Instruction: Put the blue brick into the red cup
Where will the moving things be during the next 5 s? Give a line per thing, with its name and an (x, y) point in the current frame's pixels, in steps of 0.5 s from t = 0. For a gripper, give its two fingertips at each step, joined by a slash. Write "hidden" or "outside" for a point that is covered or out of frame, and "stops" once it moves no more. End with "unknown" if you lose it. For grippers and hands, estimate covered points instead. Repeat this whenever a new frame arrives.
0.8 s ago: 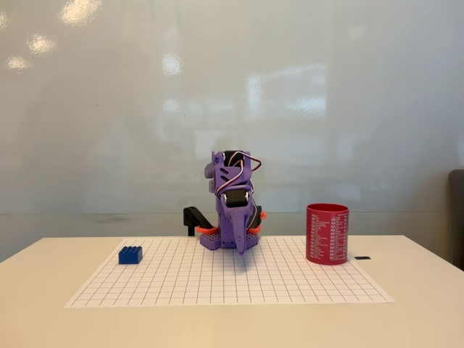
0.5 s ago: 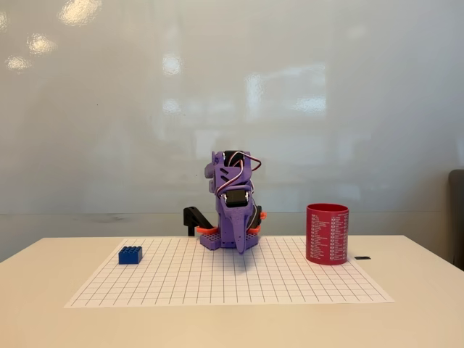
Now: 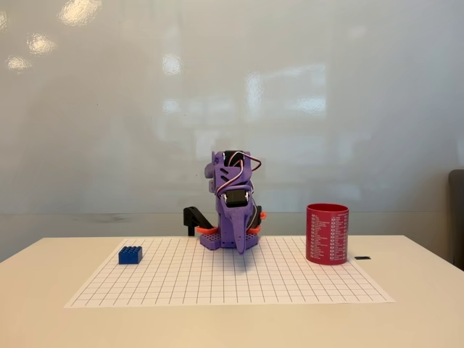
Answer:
blue brick: (130, 255) (130, 255) (130, 255) (130, 255) (130, 255) (130, 255) (130, 255) (130, 255) (130, 255) (136, 255) (137, 234)
gripper: (244, 256)/(244, 256) (247, 255)/(247, 255) (255, 223)/(255, 223) (189, 223)/(189, 223) (146, 239)/(146, 239) (143, 245)/(143, 245) (147, 252)/(134, 252) (149, 241)/(86, 239) (154, 256)/(108, 255) (152, 261)/(138, 260) (102, 220)/(87, 214)

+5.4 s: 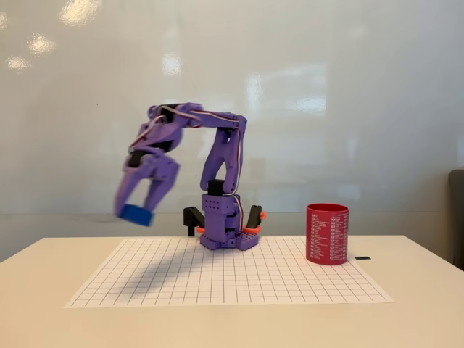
blue brick: (136, 215) (297, 193) (328, 183) (331, 196) hidden hidden hidden hidden hidden hidden hidden
gripper: (145, 226)/(132, 221) (294, 206)/(301, 202) (323, 193)/(336, 189) (320, 195)/(338, 188) (316, 182)/(363, 160) (324, 190)/(325, 189) (318, 235)/(318, 235) (223, 202)/(223, 202) (223, 171)/(223, 171) (233, 246)/(233, 246) (233, 253)/(233, 253)

